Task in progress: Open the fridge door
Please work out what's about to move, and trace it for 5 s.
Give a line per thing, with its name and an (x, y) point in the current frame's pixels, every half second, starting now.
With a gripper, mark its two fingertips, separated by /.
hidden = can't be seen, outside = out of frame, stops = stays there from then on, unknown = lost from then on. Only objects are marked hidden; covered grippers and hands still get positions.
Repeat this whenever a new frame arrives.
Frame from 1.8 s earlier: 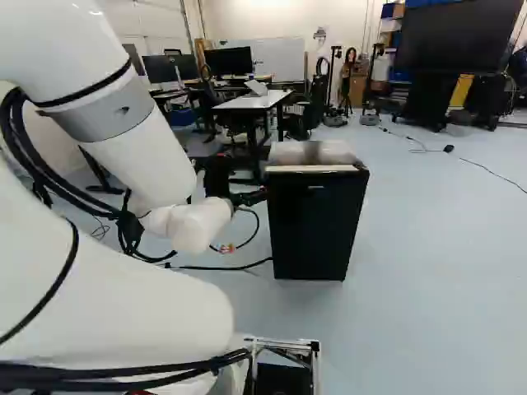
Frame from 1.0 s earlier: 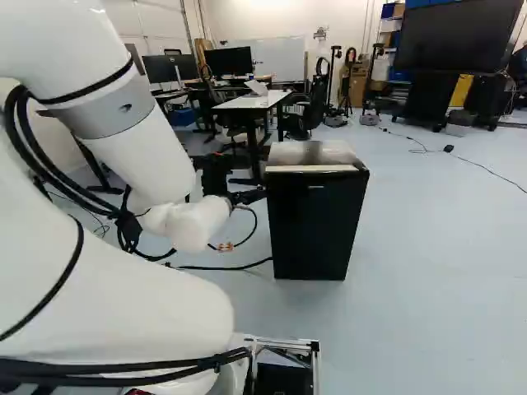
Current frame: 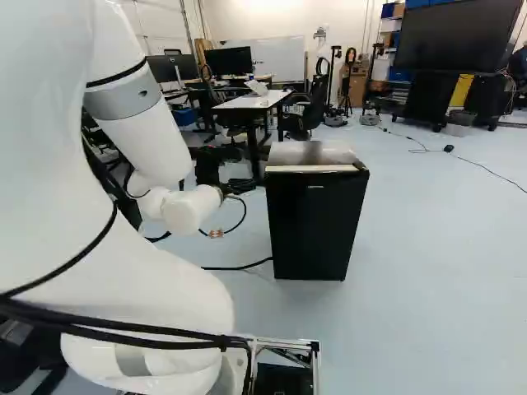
robot's right gripper: (216, 179)/(251, 180) (215, 182)/(248, 185) (219, 179)/(250, 184) (225, 177)/(253, 184) (230, 176)/(256, 185) (236, 176)/(259, 186) (243, 173)/(263, 186) (248, 172)/(268, 185) (253, 172)/(273, 185) (260, 172)/(279, 186) (266, 174)/(285, 188)

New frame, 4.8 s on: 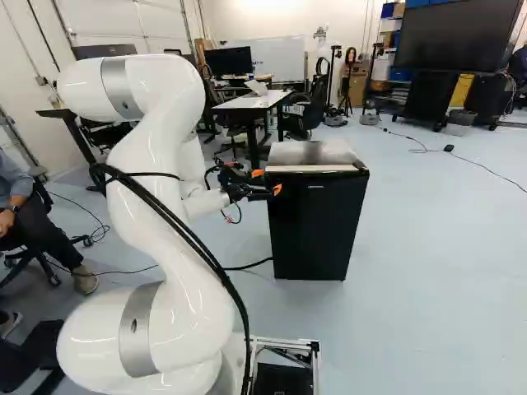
black mini fridge door: (315, 224) (316, 228) (317, 233) (321, 241) (331, 249) (338, 253) (340, 254) (341, 255) (346, 258) (360, 261) (374, 264)
robot's right gripper: (263, 173)/(283, 187) (270, 176)/(290, 191) (281, 187)/(300, 205) (297, 203)/(312, 226) (316, 221)/(325, 252) (321, 224)/(328, 257) (323, 224)/(330, 257) (335, 224)/(338, 259) (353, 228)/(350, 265) (374, 231)/(364, 269) (396, 231)/(380, 270)

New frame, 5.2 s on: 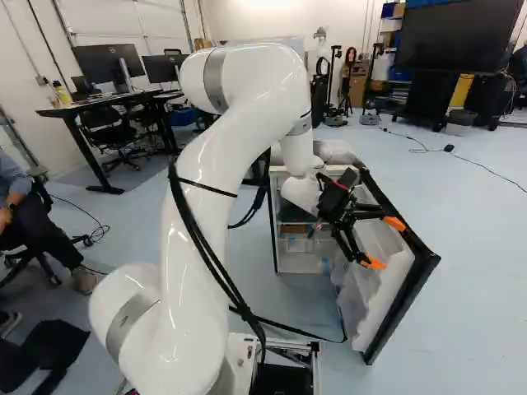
black mini fridge door: (380, 264) (390, 264) stops
robot's right gripper: (404, 231)/(387, 270) (426, 232)/(404, 270) (419, 231)/(401, 271) (399, 221)/(397, 261) (375, 213)/(386, 249) (347, 207)/(367, 237) (322, 206)/(347, 230) (318, 205)/(344, 228) (309, 199)/(336, 220) (291, 192)/(320, 209) (266, 186)/(298, 197)

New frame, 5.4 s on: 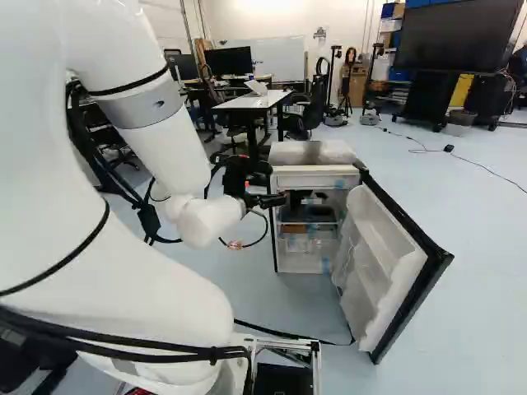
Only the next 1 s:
robot's right gripper: (249, 185)/(283, 192) (234, 187)/(270, 190) (227, 188)/(264, 189)

